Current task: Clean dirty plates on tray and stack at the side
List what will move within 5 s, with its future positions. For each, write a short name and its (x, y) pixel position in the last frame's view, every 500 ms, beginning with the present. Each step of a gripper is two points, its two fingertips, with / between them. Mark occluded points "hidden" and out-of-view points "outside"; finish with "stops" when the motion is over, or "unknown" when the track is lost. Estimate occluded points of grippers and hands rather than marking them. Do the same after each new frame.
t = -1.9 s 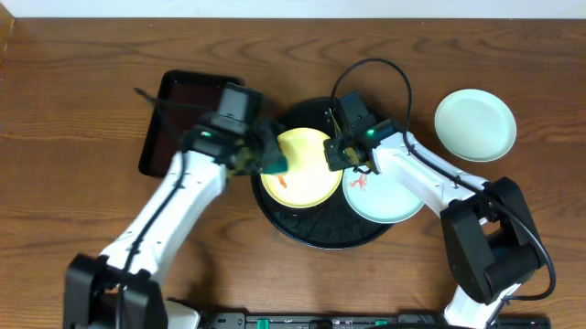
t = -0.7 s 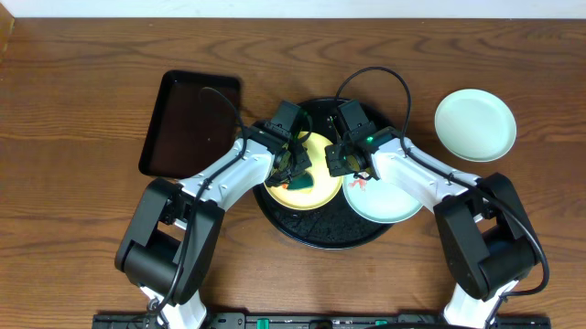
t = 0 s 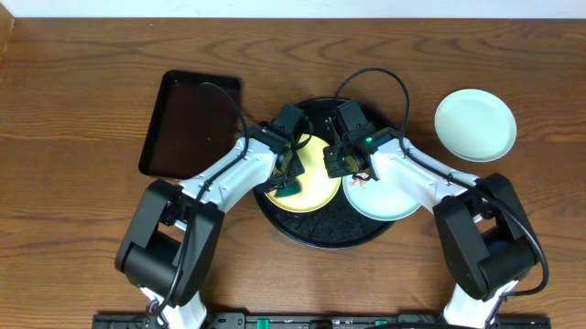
yellow plate: (301, 174) (302, 173) (303, 173) (302, 173) (303, 172) (304, 172) (303, 173) (302, 174) (301, 170) (307, 148) (336, 123)
green and yellow sponge: (287, 184) (277, 167) (292, 177) (289, 184) (281, 175) (289, 168) (296, 173) (283, 182) (255, 177) (230, 166) (229, 161)
robot's left gripper: (275, 178)/(278, 177) (269, 155)/(272, 153) (293, 168)/(296, 166) (274, 180)/(277, 179) (262, 169)/(265, 167) (285, 150)/(288, 148) (290, 166)/(293, 164) (273, 176)/(276, 174) (226, 160)/(230, 158) (208, 148)/(212, 146) (209, 150)/(213, 148)
robot's right gripper: (338, 160)/(338, 160) (339, 159)/(339, 159) (340, 159)/(340, 159) (339, 160)/(339, 160) (339, 160)/(339, 160) (340, 159)/(340, 159) (340, 159)/(340, 159) (338, 160)/(338, 160) (338, 161)/(338, 161) (346, 121)/(346, 121) (369, 97)/(369, 97)

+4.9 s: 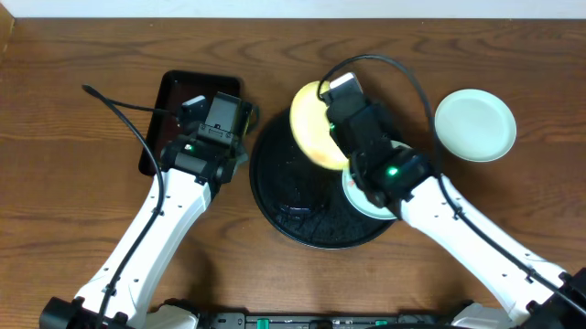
yellow plate: (330, 126) (361, 111) (362, 114) (416, 106) (470, 97) (472, 106) (474, 116) (476, 125) stops
pale green plate: (385, 180) (385, 180) (385, 180) (385, 180) (385, 180) (385, 180) (385, 180) (385, 180) (385, 176) (369, 170) (335, 163)
green and yellow sponge: (229, 161) (229, 161) (229, 161) (231, 164) (233, 167) (234, 166) (235, 165) (236, 164) (236, 164) (236, 164) (263, 159)
robot's left gripper: (209, 149)/(212, 147) (210, 150)/(213, 148) (211, 151)/(214, 149) (210, 163)/(214, 161) (220, 158)/(223, 156) (221, 158)/(225, 156) (223, 154)/(226, 152) (223, 153)/(227, 152) (223, 153)/(227, 152) (223, 153)/(227, 152) (254, 146)/(258, 144)
robot's right gripper: (364, 102)/(364, 102) (382, 91)/(382, 91) (381, 95)/(381, 95) (420, 94)/(420, 94) (514, 113)/(514, 113) (506, 123)/(517, 132) (470, 138)/(486, 150) (424, 180)/(439, 187) (417, 183)/(426, 187) (408, 178)/(408, 178) (372, 166)/(372, 166)

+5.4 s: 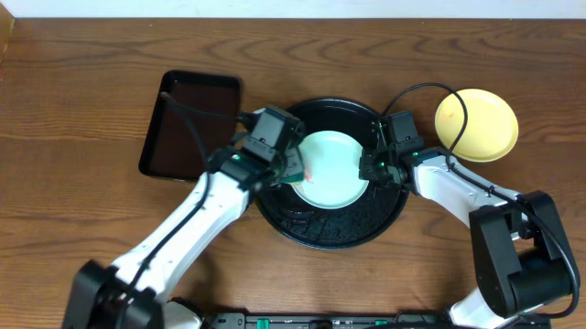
pale green plate: (329, 169) (330, 170) (328, 170) (327, 170) (327, 169) (323, 171) (318, 172) (325, 169) (334, 149) (333, 120) (331, 111)
green and yellow sponge: (290, 168) (330, 175) (322, 177) (325, 166) (329, 155) (310, 157) (291, 159) (261, 140) (212, 119) (175, 119) (177, 121)
robot's left gripper: (283, 156)/(286, 155) (326, 164)/(329, 163) (315, 169)/(319, 168) (291, 158)/(294, 157) (330, 141)/(333, 139) (310, 163)/(313, 162) (275, 164)/(278, 162) (248, 124)/(251, 123) (190, 113)/(194, 111) (156, 113)/(159, 111) (167, 115)/(170, 113)
robot's right gripper: (366, 165)/(366, 165) (365, 164)/(365, 164) (365, 165)/(365, 165) (363, 166)/(363, 166) (363, 166)/(363, 166) (361, 167)/(361, 167) (356, 169)/(356, 169) (356, 169)/(356, 169) (379, 118)/(379, 118) (349, 85)/(349, 85) (340, 90)/(340, 90)

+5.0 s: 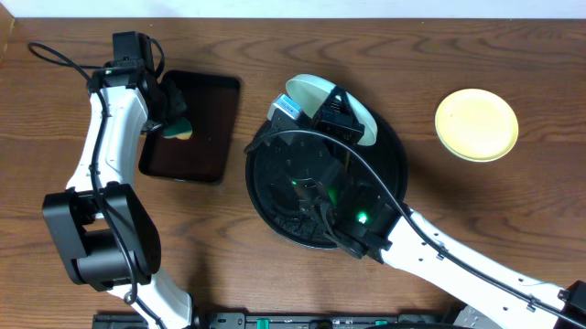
pale green plate: (331, 111) (330, 112) (330, 115) (359, 116) (427, 104) (484, 109) (477, 118) (474, 122) stops
green and yellow sponge: (177, 121) (182, 130) (185, 141) stops
robot's left gripper: (167, 115)/(170, 113) (175, 130)/(178, 128) (167, 141)/(193, 128) (140, 104)/(173, 86) (143, 118)/(176, 101) stops
robot's right gripper: (340, 90)/(340, 90) (342, 93)/(342, 93) (346, 95)/(346, 95) (356, 101)/(356, 101) (454, 100)/(454, 100) (527, 124)/(527, 124) (516, 126)/(526, 133) (493, 148)/(537, 175) (454, 227)/(500, 248) (442, 205)/(492, 207) (426, 194)/(476, 184)

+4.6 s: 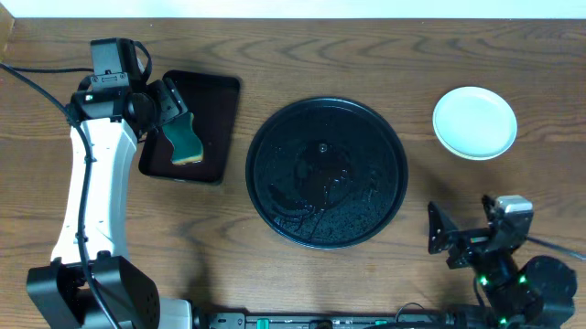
robot's left gripper: (143, 119)/(176, 101) (143, 119)/(176, 101) (143, 119)/(176, 101) (143, 119)/(176, 101) (143, 119)/(176, 101) (143, 119)/(176, 101) (143, 120)/(176, 102) (158, 145)/(191, 130) (160, 158)/(194, 147) (158, 173)/(194, 164) (158, 179)/(193, 171)
robot's right gripper: (433, 202)/(483, 197) (422, 191)/(471, 180) (413, 191)/(460, 182) (424, 188)/(473, 185) (437, 185)/(487, 186) stops

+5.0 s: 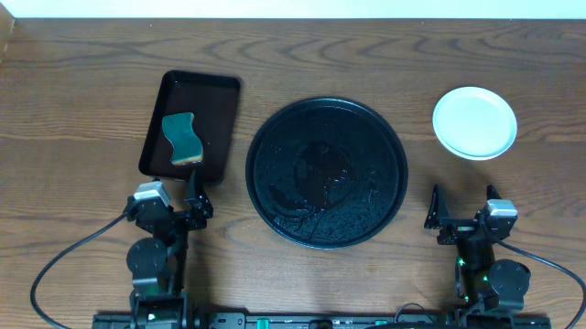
robot's left gripper: (158, 178)/(193, 171) (153, 177)/(190, 171) (143, 174)/(183, 169) (140, 175)/(182, 171) (156, 186)/(194, 182) stops

